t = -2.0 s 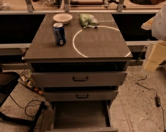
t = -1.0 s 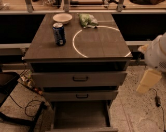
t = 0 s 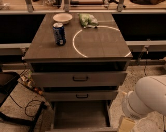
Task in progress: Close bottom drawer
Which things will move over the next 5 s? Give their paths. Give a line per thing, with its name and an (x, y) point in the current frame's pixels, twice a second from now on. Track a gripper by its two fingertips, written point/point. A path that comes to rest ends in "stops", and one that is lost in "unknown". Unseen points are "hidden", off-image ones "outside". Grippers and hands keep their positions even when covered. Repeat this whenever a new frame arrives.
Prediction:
white robot gripper with yellow fingers: (122, 92)/(120, 131) (121, 95)/(119, 130) (118, 104)/(117, 123) (117, 108)/(116, 124) (115, 111)/(115, 125) (113, 116)/(114, 126) (110, 120)/(112, 130) (110, 121)/(111, 130) (109, 122)/(110, 131) (105, 126)/(106, 131) (100, 129)/(102, 131)

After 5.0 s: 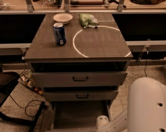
gray drawer with black handle: (82, 118) (82, 118) (82, 118) (82, 117) (82, 116) (82, 115) (82, 114) (82, 112) (82, 111) stops
white robot gripper with yellow fingers: (100, 129)/(102, 131) (95, 131)/(96, 131) (91, 131)/(92, 131) (89, 131)/(90, 131) (90, 129)/(91, 131) (91, 126)/(93, 131) (93, 123)/(95, 129) (95, 121)/(96, 126) (97, 118)/(98, 123) (97, 117)/(97, 122) (97, 116)/(97, 122)

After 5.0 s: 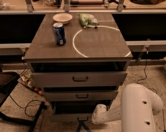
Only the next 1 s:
gray drawer with black handle: (82, 110) (82, 107) (82, 105)
white robot gripper with yellow fingers: (97, 116)/(97, 122) (96, 113)/(96, 118) (97, 110)/(96, 115)

